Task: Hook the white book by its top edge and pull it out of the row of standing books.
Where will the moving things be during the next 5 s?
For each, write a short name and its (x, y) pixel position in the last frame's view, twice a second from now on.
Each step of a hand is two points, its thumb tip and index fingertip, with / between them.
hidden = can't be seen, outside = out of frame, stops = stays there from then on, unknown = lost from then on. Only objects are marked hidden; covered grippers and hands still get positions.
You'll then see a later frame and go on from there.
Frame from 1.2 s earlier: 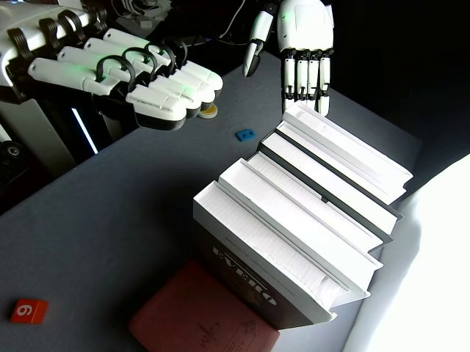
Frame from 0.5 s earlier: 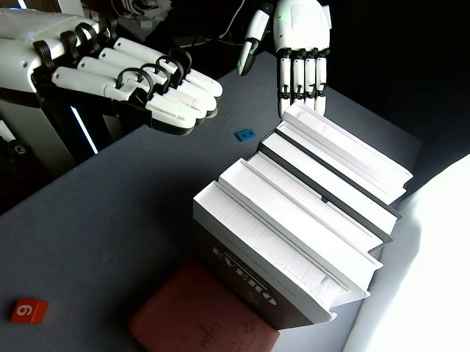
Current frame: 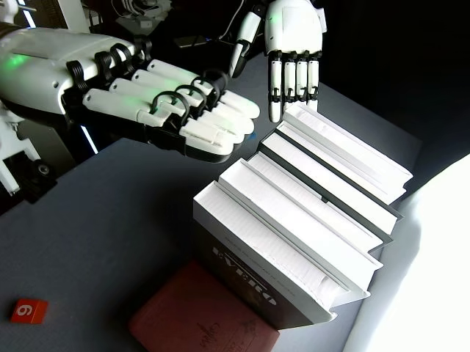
white hardcover book: (283, 243) (283, 243) (283, 243) (282, 242) (281, 241) (275, 234) (261, 221) (247, 208) (239, 201) (235, 198) (230, 195)
left robot hand: (169, 94)/(257, 113) (188, 108)/(276, 126) (209, 135)/(289, 150) (196, 138)/(275, 155) (183, 142)/(260, 161) (167, 138)/(242, 159) (146, 125)/(218, 144) (126, 112)/(194, 130) (115, 106)/(181, 122) (110, 105)/(176, 119) (107, 105)/(171, 118)

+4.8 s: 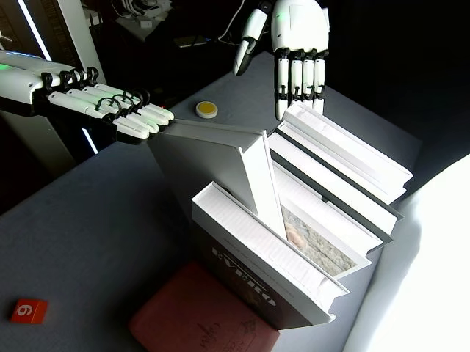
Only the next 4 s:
white hardcover book: (232, 196) (227, 194) (220, 195) (217, 202) (213, 210) stops
left robot hand: (107, 104)/(173, 117) (106, 106)/(170, 119) (103, 133)/(155, 154) (108, 150)/(155, 171) (107, 156)/(150, 179) (99, 138)/(146, 161) (89, 113)/(143, 137) (105, 79)/(175, 94) (137, 87)/(216, 103)

